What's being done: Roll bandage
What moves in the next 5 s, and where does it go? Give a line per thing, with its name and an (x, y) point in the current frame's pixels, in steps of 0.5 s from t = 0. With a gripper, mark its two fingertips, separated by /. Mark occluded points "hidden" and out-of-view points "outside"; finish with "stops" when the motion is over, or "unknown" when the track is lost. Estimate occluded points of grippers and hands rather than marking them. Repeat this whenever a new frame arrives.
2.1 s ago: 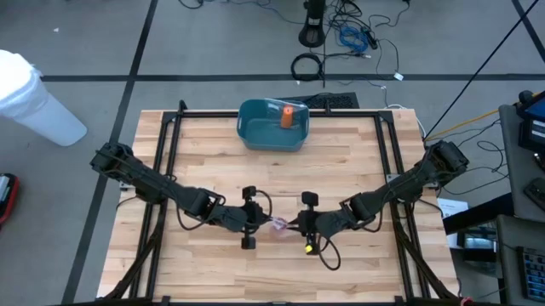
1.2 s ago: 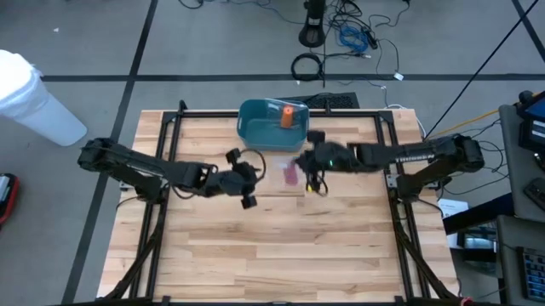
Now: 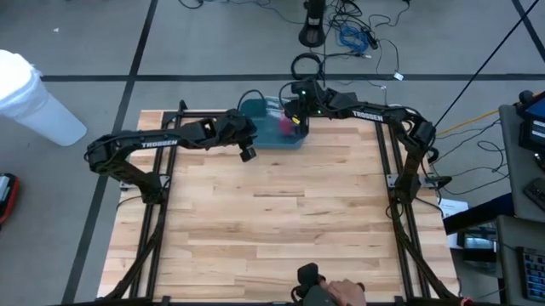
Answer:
teal plastic bin: (272, 124) (272, 124) (272, 124) (273, 124) (275, 122) (276, 123) (276, 125) (279, 141) (283, 167) (288, 185) (293, 192)
clear bag with pink bandage: (282, 124) (282, 123) (282, 120) (283, 117) (284, 115) (284, 122) (284, 130) (286, 148) (289, 174) (292, 195) (294, 202)
clear bag with orange bandage: (286, 115) (286, 115) (286, 115) (286, 114) (288, 112) (289, 113) (289, 115) (292, 132) (297, 157) (302, 175) (307, 183)
robot's left gripper: (253, 132)/(255, 137) (255, 133)/(258, 139) (261, 142)/(263, 148) (270, 146)/(271, 152) (273, 138)/(274, 144) (273, 146)/(273, 152) (271, 143)/(271, 148) (271, 155)/(271, 156) (276, 186)/(276, 187) (286, 213)/(286, 217) (291, 209)/(292, 219)
robot's right gripper: (285, 111)/(285, 111) (284, 110)/(284, 108) (284, 111)/(286, 99) (307, 130)/(308, 120) (311, 136)/(311, 127) (313, 138)/(313, 130) (316, 142)/(316, 133) (317, 142)/(317, 136) (324, 145)/(324, 144) (327, 172)/(327, 169) (317, 200)/(317, 192)

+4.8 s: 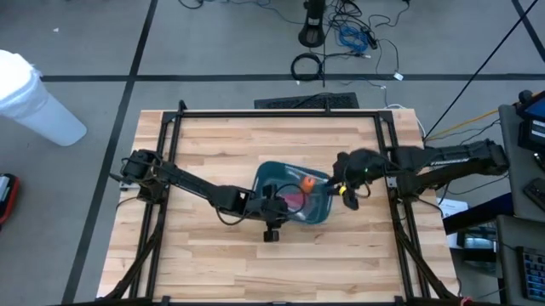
robot's left gripper: (287, 210)/(288, 219) (290, 207)/(290, 217) (276, 191)/(277, 201) (275, 188)/(277, 198) (272, 185)/(274, 195) (265, 184)/(267, 194) (266, 184)/(269, 194) (263, 176)/(266, 186) (256, 173)/(258, 184) (255, 163)/(257, 173) (257, 159)/(259, 169)
robot's right gripper: (326, 192)/(326, 185) (304, 209)/(304, 201) (301, 230)/(300, 221) (298, 227)/(297, 221) (295, 218)/(295, 218) (317, 191)/(317, 191) (323, 193)/(324, 191) (332, 191)/(335, 182) (348, 177)/(348, 177) (356, 176)/(356, 176) (353, 174)/(353, 174)

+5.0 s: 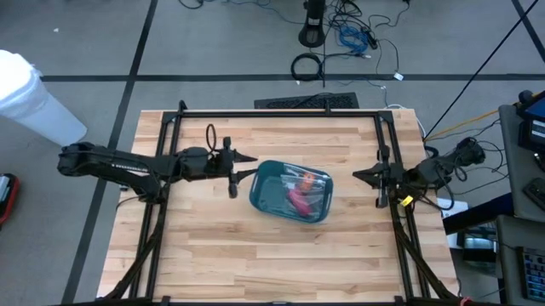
robot's left gripper: (257, 159)/(259, 169) (255, 160)/(256, 169) (250, 160)/(251, 169) (237, 159)/(238, 167) (227, 163)/(228, 172) (225, 167)/(226, 175) (224, 169)/(225, 176) (224, 172)/(224, 178) stops
robot's right gripper: (353, 174)/(353, 174) (349, 174)/(349, 174) (345, 170)/(345, 170) (345, 167)/(345, 167) (347, 166)/(347, 166) (345, 168)/(345, 168) (345, 167)/(345, 167) (342, 169)/(342, 169) (340, 174)/(340, 174) (340, 180)/(340, 180) (340, 180)/(340, 180)

